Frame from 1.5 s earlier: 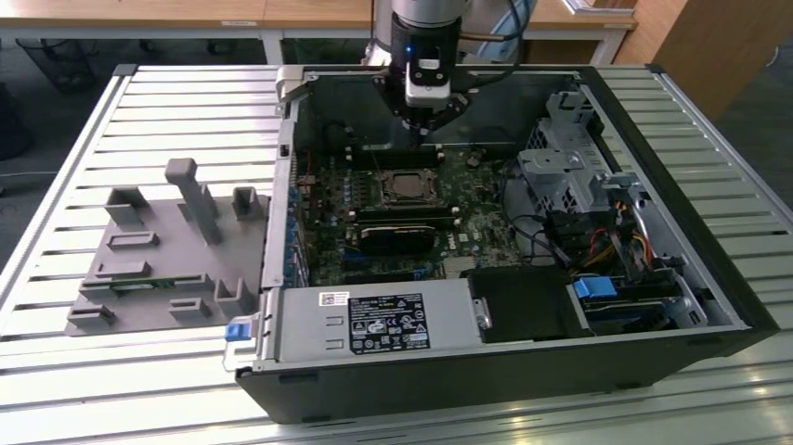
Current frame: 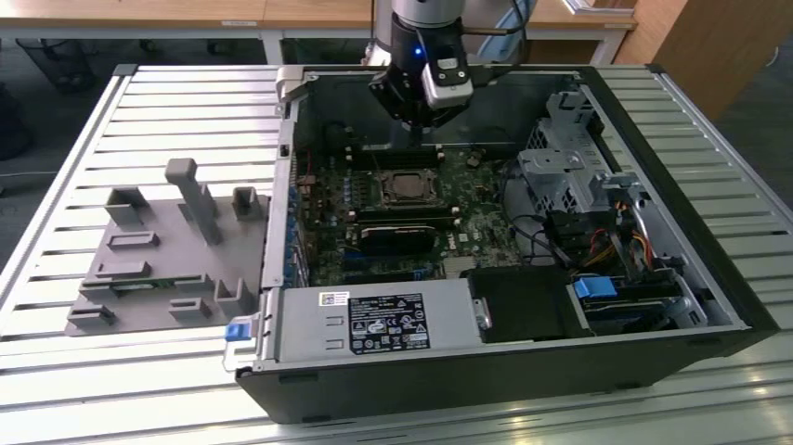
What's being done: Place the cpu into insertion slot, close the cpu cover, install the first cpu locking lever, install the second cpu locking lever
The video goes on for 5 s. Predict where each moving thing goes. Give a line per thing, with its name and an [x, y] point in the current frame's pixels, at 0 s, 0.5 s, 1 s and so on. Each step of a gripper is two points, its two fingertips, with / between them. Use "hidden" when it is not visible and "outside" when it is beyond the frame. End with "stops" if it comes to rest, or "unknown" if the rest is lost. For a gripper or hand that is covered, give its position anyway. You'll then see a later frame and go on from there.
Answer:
gripper: [415, 154]/[415, 154] [415, 153]/[414, 153] [415, 153]/[414, 153] [415, 153]/[414, 153] [414, 153]/[414, 153] [414, 153]/[414, 153] [405, 154]/[404, 154] [395, 156]/[394, 156] [388, 158]/[388, 158] [382, 159]/[382, 159] [376, 159]/[376, 159]

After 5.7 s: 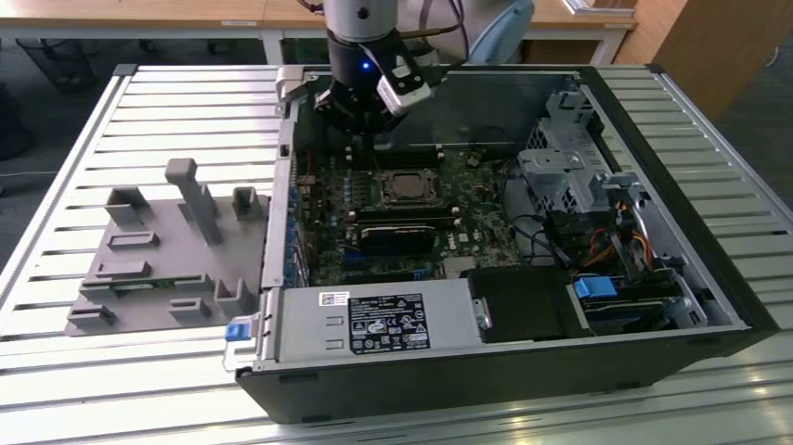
metal CPU locking lever: [375, 157] [375, 157] [375, 157] [375, 157] [375, 157] [376, 156] [377, 156] [379, 155] [388, 157] [401, 162] [401, 162]
gripper: [368, 162]/[368, 162] [364, 163]/[363, 163] [361, 162]/[361, 162] [360, 159]/[360, 159] [360, 156]/[359, 156] [363, 156]/[363, 156] [369, 156]/[368, 156] [373, 156]/[372, 156] [378, 156]/[378, 156] [386, 156]/[385, 156] [394, 156]/[393, 156]

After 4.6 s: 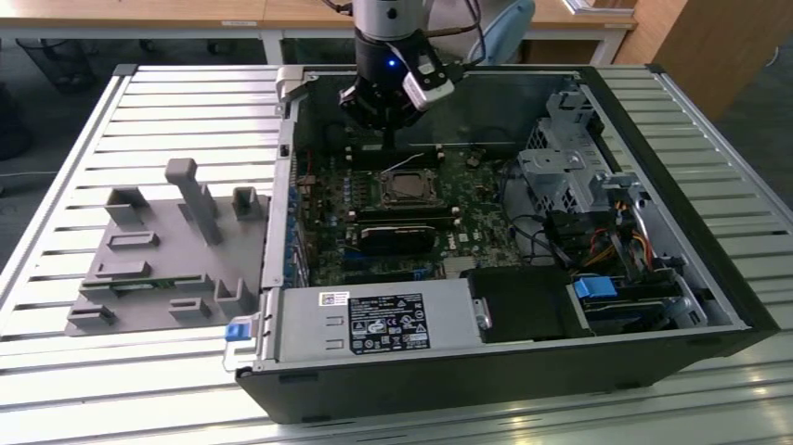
gripper: [387, 156]/[387, 156] [394, 156]/[394, 156] [396, 157]/[395, 157] [396, 155]/[395, 155] [397, 155]/[397, 155] [398, 156]/[398, 156] [398, 160]/[398, 160] [400, 161]/[399, 161] [401, 162]/[401, 162] stops

